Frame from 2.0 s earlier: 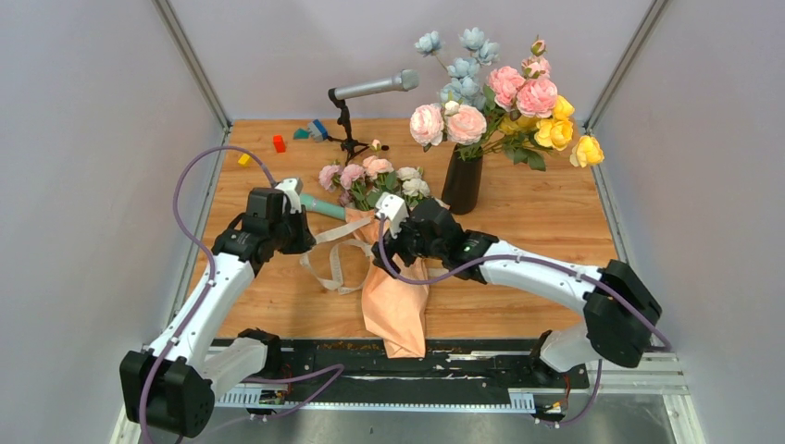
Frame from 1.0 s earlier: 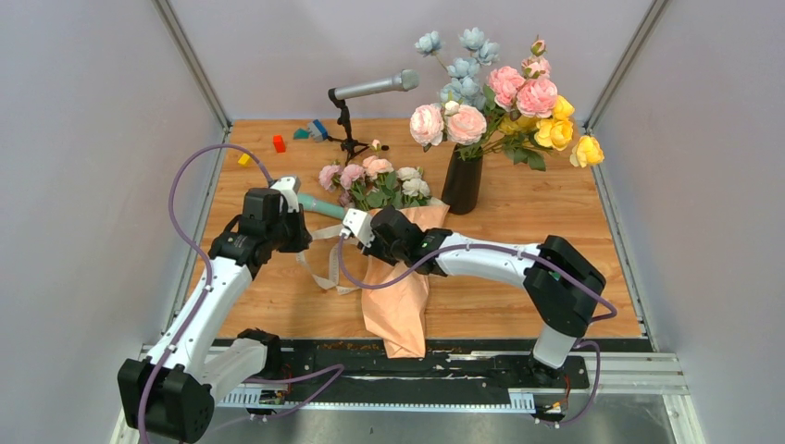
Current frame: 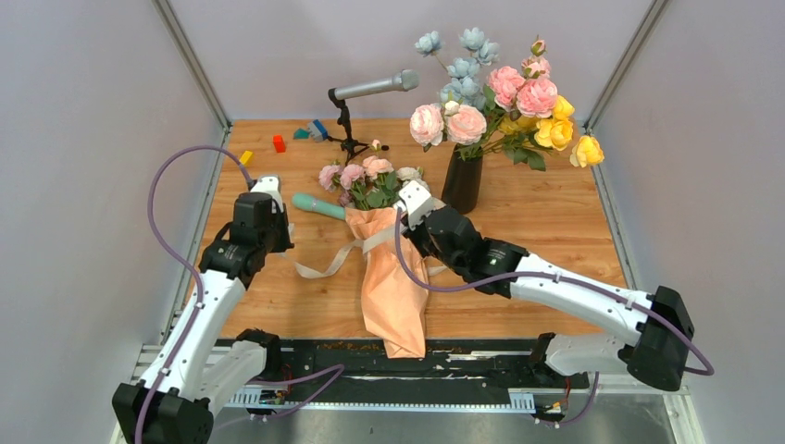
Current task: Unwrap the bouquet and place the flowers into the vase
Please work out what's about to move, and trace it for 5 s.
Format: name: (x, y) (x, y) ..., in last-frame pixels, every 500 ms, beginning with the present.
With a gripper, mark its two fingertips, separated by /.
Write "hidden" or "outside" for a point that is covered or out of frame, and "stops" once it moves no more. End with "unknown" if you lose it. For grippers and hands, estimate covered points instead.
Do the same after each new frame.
cream ribbon: (361, 250) (384, 251) (397, 255) (405, 262) (395, 268) (388, 269) stops
robot's left gripper: (285, 233)/(285, 233) (271, 232)/(271, 232) (250, 229)/(250, 229) (253, 231)/(253, 231) (240, 234)/(276, 231) (292, 240)/(325, 238) (333, 277)/(359, 275) (346, 276)/(369, 273) (356, 286)/(371, 282) (366, 273)/(366, 273) (378, 262)/(378, 262)
robot's right gripper: (409, 225)/(410, 225) (452, 218)/(453, 218) (519, 219)/(521, 219) (541, 233)/(545, 234) (523, 230)/(562, 245) (478, 241)/(511, 243) (462, 261)/(490, 262) (464, 260)/(493, 259) (461, 256)/(490, 255) (459, 252)/(487, 250) (458, 244)/(486, 241)

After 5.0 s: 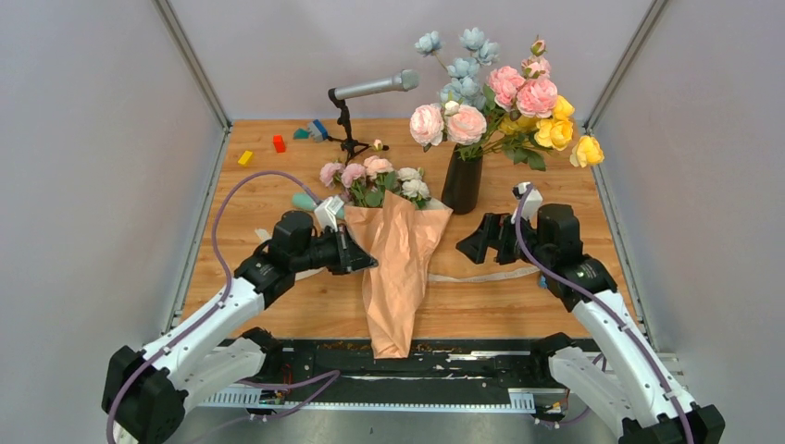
peach wrapping paper: (396, 265) (401, 270) (412, 271) (421, 271) (435, 283) (435, 283) (435, 283) (433, 284) (430, 280) (427, 270) (429, 269)
cream ribbon: (388, 269) (388, 269) (388, 269) (388, 269) (388, 269) (388, 269) (388, 269) (391, 267) (393, 264) (401, 258) (405, 256)
robot's left gripper: (377, 262)/(377, 262) (418, 267)/(418, 267) (442, 273)/(450, 277) (414, 247)/(441, 265) (360, 247)/(391, 250) (355, 248)/(386, 246) (359, 249)/(377, 247) (364, 249)/(366, 249) (362, 243)/(362, 243) (357, 230)/(357, 230) (344, 216)/(371, 214)
robot's right gripper: (458, 244)/(486, 241) (466, 252)/(495, 247) (481, 256)/(514, 256) (498, 253)/(535, 258) (499, 259)/(535, 272) (496, 277)/(529, 296) (496, 282)/(517, 297) (500, 289)/(510, 295) (503, 287)/(504, 288) (503, 279)/(504, 280) (496, 258)/(510, 265)

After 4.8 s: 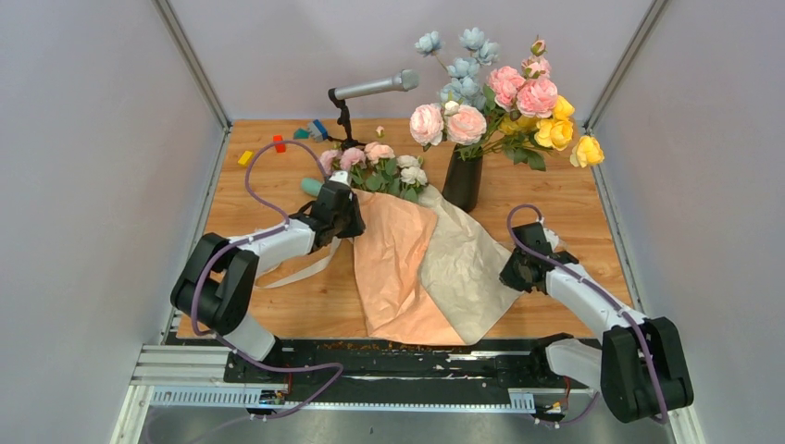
peach wrapping paper: (428, 269) (429, 269) (429, 269) (429, 269) (429, 269) (429, 270) (427, 271) (423, 271) (410, 268) (422, 269) (427, 269)
robot's left gripper: (355, 226)/(364, 225) (359, 218)/(391, 224) (389, 262)/(418, 276) (405, 275)/(425, 285) (414, 279)/(414, 279) (399, 262)/(399, 262) (359, 255)/(359, 255) (334, 260)/(334, 260) (315, 278)/(316, 277) (293, 258)/(330, 251) (367, 228)/(402, 235)
robot's right gripper: (503, 279)/(505, 280) (492, 246)/(517, 257) (493, 246)/(521, 257) (492, 250)/(521, 261) (488, 250)/(517, 260) (459, 262)/(485, 268) (425, 288)/(449, 284) (414, 302)/(435, 296) (407, 298)/(428, 293) (408, 296)/(430, 290) (409, 291)/(432, 286)

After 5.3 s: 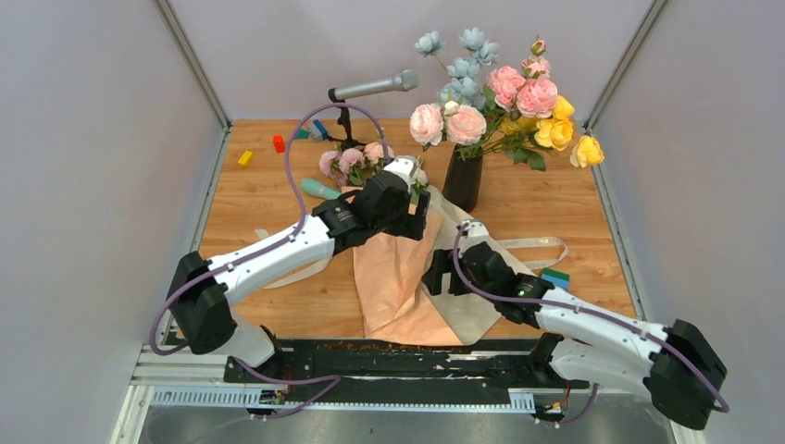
peach wrapping paper: (429, 269) (429, 269) (429, 269) (429, 269) (429, 269) (427, 270) (422, 272) (414, 270) (399, 270) stops
robot's left gripper: (390, 214)/(424, 224) (408, 223)/(442, 235) (416, 243)/(442, 257) (420, 255)/(427, 259) (414, 256)/(414, 256) (392, 251)/(392, 251) (355, 255)/(355, 255) (321, 257)/(338, 255) (310, 241)/(335, 240) (314, 246)/(333, 243) (319, 260)/(338, 255)
robot's right gripper: (423, 277)/(453, 273) (470, 256)/(501, 262) (471, 259)/(501, 265) (471, 261)/(501, 267) (469, 262)/(498, 268) (456, 261)/(480, 263) (403, 260)/(424, 257) (340, 246)/(359, 240) (328, 259)/(346, 253) (331, 254)/(350, 246) (376, 248)/(401, 235)

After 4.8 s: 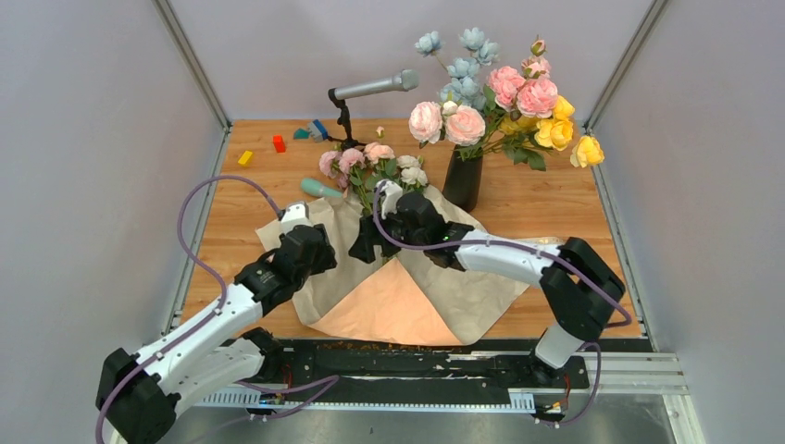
robot's left gripper: (313, 254)/(333, 249) (320, 266)/(338, 260) (320, 237)/(352, 233) (315, 220)/(349, 228) (314, 227)/(347, 236) (314, 227)/(347, 236) (315, 227)/(348, 236) (315, 227)/(348, 237) (328, 249)/(359, 256) (347, 300)/(375, 305) (351, 314)/(376, 320)
robot's right gripper: (350, 250)/(371, 239) (418, 247)/(445, 238) (422, 265)/(444, 253) (421, 280)/(440, 266) (397, 284)/(414, 271) (387, 285)/(392, 279) (384, 315)/(388, 309) (395, 359)/(399, 349) (376, 323)/(387, 304) (397, 306)/(414, 291) (403, 294)/(423, 282)

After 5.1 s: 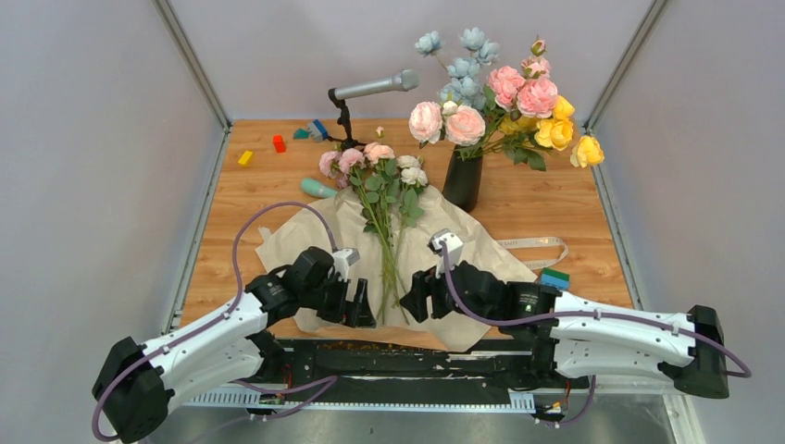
peach wrapping paper: (395, 272) (393, 280) (390, 289) stops
pink flower stem: (356, 188) (356, 188) (356, 188) (356, 188) (356, 188) (356, 188) (356, 188) (354, 188) (347, 169) (339, 147) (331, 124)
robot's left gripper: (350, 317)/(375, 324) (341, 332)/(368, 340) (337, 336)/(365, 344) (350, 295)/(379, 305) (341, 219)/(373, 223) (330, 208)/(363, 213) (332, 208)/(365, 213) (332, 207)/(365, 213) (329, 207)/(362, 213) (346, 204)/(375, 212) (369, 203)/(385, 210)
robot's right gripper: (402, 301)/(422, 290) (410, 371)/(426, 356) (415, 385)/(431, 370) (413, 359)/(430, 345) (414, 300)/(433, 291) (398, 288)/(413, 280) (397, 285)/(405, 280) (400, 282)/(402, 281) (398, 271)/(399, 271) (392, 251)/(393, 250) (380, 250)/(381, 249)

